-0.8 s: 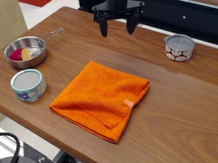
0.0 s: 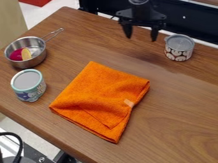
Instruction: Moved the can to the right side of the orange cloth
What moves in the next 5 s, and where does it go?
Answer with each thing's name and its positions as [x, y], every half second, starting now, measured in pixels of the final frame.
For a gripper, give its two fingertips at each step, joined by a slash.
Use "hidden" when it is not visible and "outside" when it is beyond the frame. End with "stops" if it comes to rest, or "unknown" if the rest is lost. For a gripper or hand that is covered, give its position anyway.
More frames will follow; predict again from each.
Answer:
mushroom can with gray lid: [179, 48] [179, 48] [179, 48] [179, 48] [179, 48] [179, 48] [175, 53] [169, 59] [166, 66] [168, 76] [167, 86]
black robot gripper: [129, 38]/[154, 41] [149, 26]/[171, 30] [171, 22]/[194, 28] [172, 27]/[195, 33] [172, 30]/[194, 37] [172, 32]/[194, 40] [168, 38]/[190, 47] [162, 45]/[185, 55] [157, 52]/[182, 64] [157, 62]/[183, 73] [156, 71]/[183, 84]

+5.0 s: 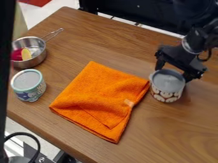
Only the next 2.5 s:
mushroom can with gray lid: [167, 86] [161, 100] [153, 109] [151, 113] stops
black robot gripper: [156, 71]/[183, 84] [151, 84]/[178, 99] [145, 92]/[172, 108] [146, 89]/[173, 105] [150, 69]/[177, 83] [153, 53]/[180, 65]

